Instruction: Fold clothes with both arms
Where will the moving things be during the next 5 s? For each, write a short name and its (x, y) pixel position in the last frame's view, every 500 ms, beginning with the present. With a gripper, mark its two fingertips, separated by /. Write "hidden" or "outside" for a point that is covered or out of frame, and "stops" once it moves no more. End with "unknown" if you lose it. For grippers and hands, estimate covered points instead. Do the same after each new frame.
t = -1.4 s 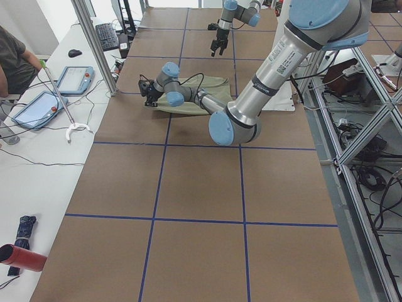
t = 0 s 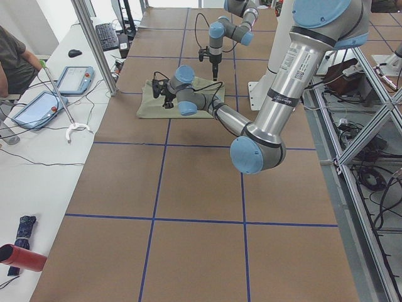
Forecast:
robot's left gripper: (164, 106)/(163, 96) (165, 109)/(164, 98) (166, 110)/(165, 99) (166, 109)/(165, 98) (168, 108)/(166, 97) (170, 105)/(168, 93) (171, 102)/(170, 91) (176, 103)/(174, 92) stops
robot's right gripper: (215, 81)/(215, 72) (216, 88)/(214, 79) (218, 89)/(215, 80) (220, 89)/(217, 80) (219, 86)/(216, 77) (222, 71)/(218, 62) (218, 71)/(214, 62) (207, 81)/(204, 72) (205, 86)/(202, 77) (206, 86)/(204, 81) (206, 84)/(206, 84)

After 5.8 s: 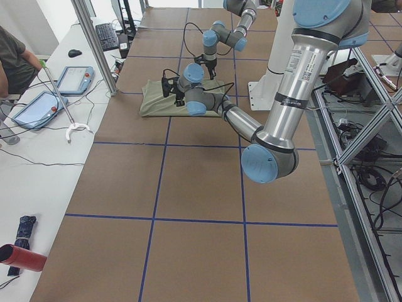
robot's left gripper: (176, 103)/(174, 92) (176, 103)/(174, 92) (176, 103)/(174, 92) (176, 103)/(174, 91) (176, 103)/(174, 91) (176, 103)/(174, 91) (175, 103)/(174, 91) (175, 102)/(174, 90) (176, 101)/(174, 89) (187, 99)/(183, 88) (211, 104)/(205, 94)
robot's right gripper: (212, 79)/(212, 79) (210, 79)/(209, 75) (212, 81)/(215, 73) (213, 84)/(219, 78) (213, 85)/(220, 80) (214, 86)/(219, 81) (214, 86)/(218, 82) (215, 84)/(216, 84) (216, 82)/(216, 81) (220, 76)/(220, 76) (223, 74)/(223, 74)

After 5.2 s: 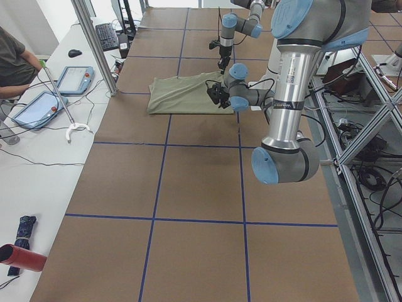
olive green shirt: (190, 94) (190, 94) (190, 94) (190, 94) (190, 94) (191, 94) (194, 92) (196, 91) (190, 91) (185, 91) (182, 92)
robot's left gripper: (219, 107)/(213, 98) (226, 114)/(220, 105) (232, 115)/(226, 107) (234, 116)/(229, 109) (232, 114)/(230, 110) (231, 109)/(231, 109) (234, 94)/(234, 94) (229, 74)/(229, 74) (198, 76)/(198, 76) (178, 85)/(178, 85) (169, 93)/(169, 92)
robot's right gripper: (223, 74)/(223, 74) (223, 74)/(223, 74) (223, 75)/(223, 74) (223, 74)/(223, 74) (223, 74)/(223, 74) (223, 74)/(223, 74) (228, 71)/(228, 71) (224, 62)/(224, 62) (202, 60)/(202, 60) (184, 66)/(185, 65) (176, 69)/(177, 69)

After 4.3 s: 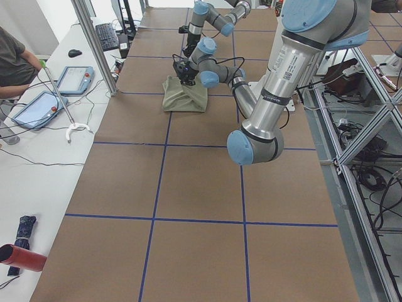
robot's left gripper: (183, 83)/(182, 83) (172, 90)/(172, 90) (155, 103)/(154, 99) (146, 111)/(145, 103) (148, 120)/(150, 112) (140, 145)/(145, 136) (130, 171)/(137, 160) (139, 177)/(149, 159) (159, 188)/(167, 168) (175, 205)/(181, 183) (184, 212)/(188, 190)
robot's right gripper: (189, 63)/(189, 63) (178, 68)/(179, 68) (167, 72)/(170, 71) (156, 60)/(162, 56) (160, 39)/(164, 35) (169, 17)/(170, 12) (185, 9)/(185, 4) (190, 8)/(191, 3) (193, 7)/(193, 2) stops

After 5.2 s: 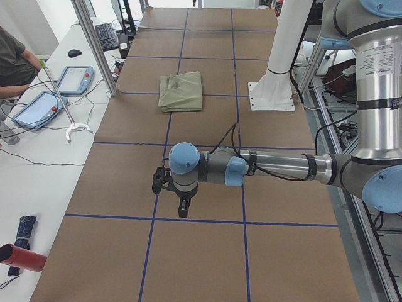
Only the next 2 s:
robot's left gripper: (185, 213)/(189, 191) (184, 226)/(188, 203) (183, 227)/(188, 205) stops

